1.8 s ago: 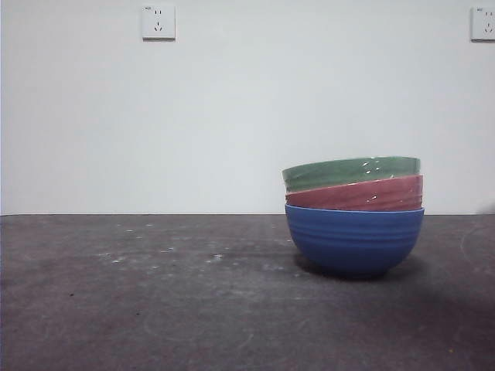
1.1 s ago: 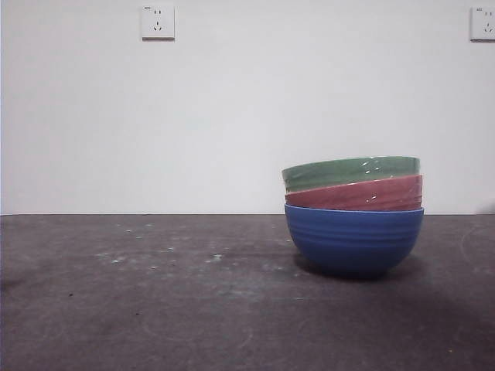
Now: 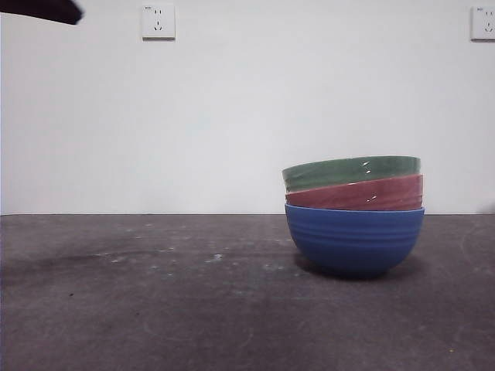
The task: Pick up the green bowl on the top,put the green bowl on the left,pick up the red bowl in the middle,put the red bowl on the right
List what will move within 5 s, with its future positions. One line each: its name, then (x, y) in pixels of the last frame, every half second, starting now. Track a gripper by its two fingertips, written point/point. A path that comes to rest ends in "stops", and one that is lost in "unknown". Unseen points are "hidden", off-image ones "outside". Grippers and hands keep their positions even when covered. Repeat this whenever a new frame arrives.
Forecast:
green bowl: (353, 196) (353, 196) (353, 196) (349, 196) (337, 179) (268, 94) (147, 96) (101, 202) (98, 239) stops
red bowl: (355, 215) (355, 215) (355, 215) (352, 214) (343, 213) (347, 215) stops
blue bowl: (354, 240) (354, 240) (354, 240) (351, 239) (343, 238) stops
left gripper: (77, 21)/(80, 15) (226, 79)/(243, 70) (345, 134)/(372, 125) (346, 169)/(367, 167) (354, 151)/(360, 154) (354, 111)/(361, 114) outside (140, 173)/(147, 177) (121, 195)/(138, 199) outside outside
right gripper: outside outside outside outside outside outside outside outside (449, 19)/(462, 32) (394, 67)/(419, 80) (361, 155)/(388, 152)

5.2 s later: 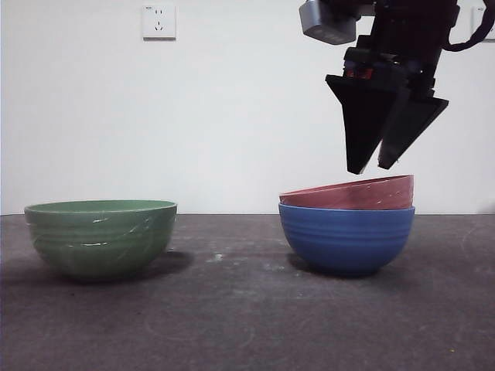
red bowl: (347, 215) (349, 215) (389, 207) (362, 144) (249, 129) (240, 231) (235, 254) stops
blue bowl: (346, 239) (347, 239) (379, 223) (356, 234) stops
right gripper: (354, 172)/(383, 167) (359, 206)/(379, 198) (357, 200)/(364, 194) (332, 128)/(339, 122) (203, 97)/(215, 90) (177, 189)/(208, 183) outside (461, 8)/(464, 11) (480, 35)/(483, 40) (484, 44)/(488, 50) (483, 45)/(487, 51)

